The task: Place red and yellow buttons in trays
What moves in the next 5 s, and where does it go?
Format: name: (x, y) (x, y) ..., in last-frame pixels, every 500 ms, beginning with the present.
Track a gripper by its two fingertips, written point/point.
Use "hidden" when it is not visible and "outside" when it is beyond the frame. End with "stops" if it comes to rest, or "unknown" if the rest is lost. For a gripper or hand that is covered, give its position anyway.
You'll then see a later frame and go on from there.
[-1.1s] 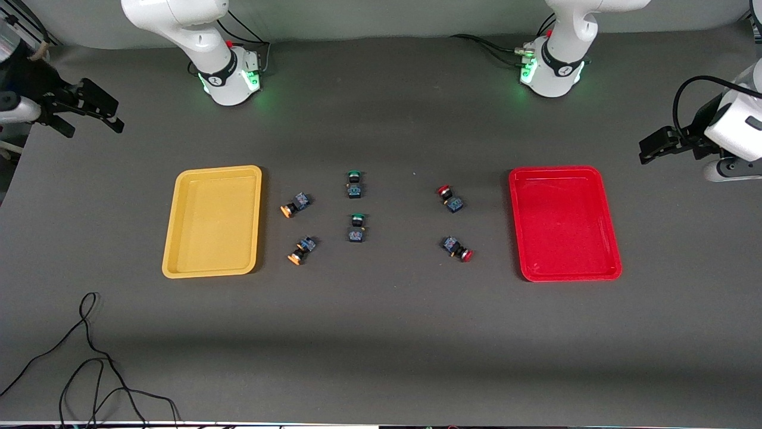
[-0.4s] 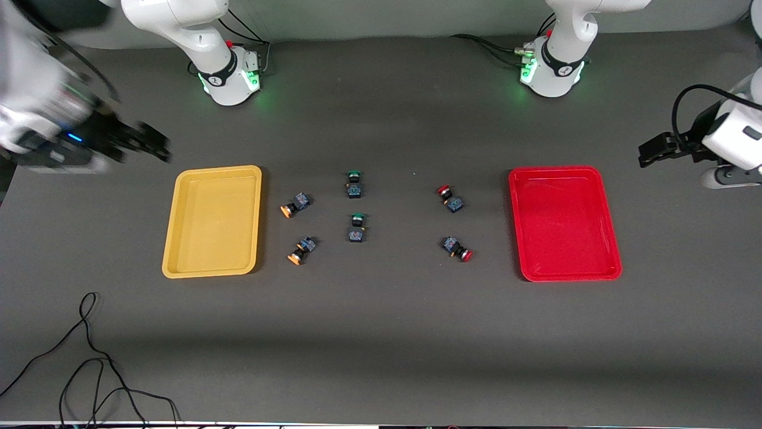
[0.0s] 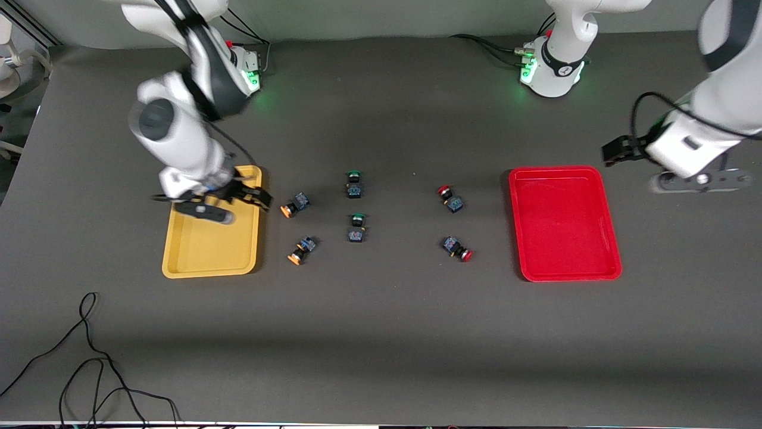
yellow-capped push button: (295, 205) (295, 205) (295, 205) (295, 205) (293, 204) (269, 201) (218, 196) (213, 199) (218, 203) (217, 201) hidden
red-capped push button: (450, 198) (450, 198) hidden hidden hidden hidden (583, 155) (601, 166) (563, 194) (557, 200) hidden
robot's left gripper: (609, 163)/(657, 160) (513, 196)/(552, 185) (446, 211)/(474, 198) (440, 204)/(458, 194) (441, 203)/(456, 194) (450, 199)/(462, 191) (563, 159)/(580, 151) (586, 168)/(602, 163) (552, 192)/(565, 188) (555, 193)/(585, 182) (587, 142)/(628, 132)
robot's right gripper: (233, 202)/(266, 209) (274, 211)/(300, 222) (279, 208)/(304, 220) (283, 199)/(308, 211) (291, 202)/(304, 208) (266, 194)/(280, 202) (209, 193)/(224, 198) (206, 197)/(219, 201) (201, 198)/(223, 203) (202, 213)/(230, 226) (271, 249)/(295, 270)

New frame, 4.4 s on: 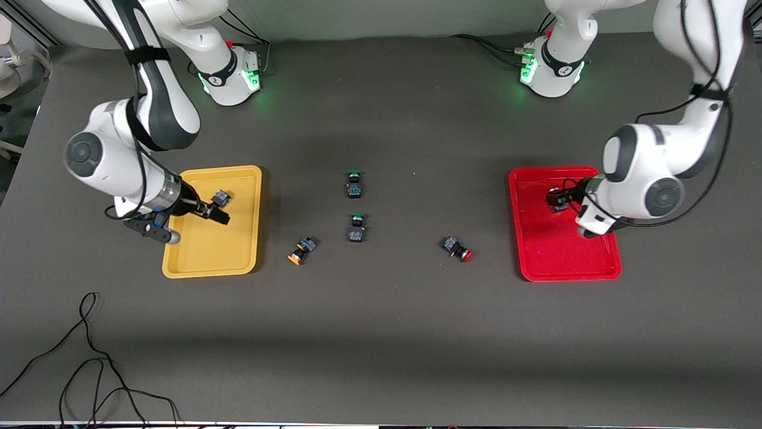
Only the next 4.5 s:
yellow-capped push button: (302, 250) (302, 250) (302, 250) (302, 250) (302, 250) (286, 248) (249, 249) (221, 249) stops
red-capped push button: (457, 248) (457, 248) (457, 248) (457, 248) (457, 248) (457, 248) hidden hidden (563, 226) (568, 236)
robot's left gripper: (551, 195)/(576, 186) (586, 150)/(626, 139) (562, 163)/(603, 154) (463, 236)/(490, 214) (444, 251)/(463, 229) (447, 247)/(456, 236) (469, 218)/(479, 207) (565, 157)/(582, 148) (554, 215)/(567, 209) (557, 229)/(569, 222)
robot's right gripper: (199, 210)/(227, 221) (262, 245)/(286, 266) (301, 248)/(323, 269) (294, 237)/(316, 258) (301, 239)/(312, 249) (288, 239)/(297, 246) (218, 240)/(227, 245) (219, 243)/(234, 251) (190, 232)/(217, 243) (118, 161)/(156, 162)

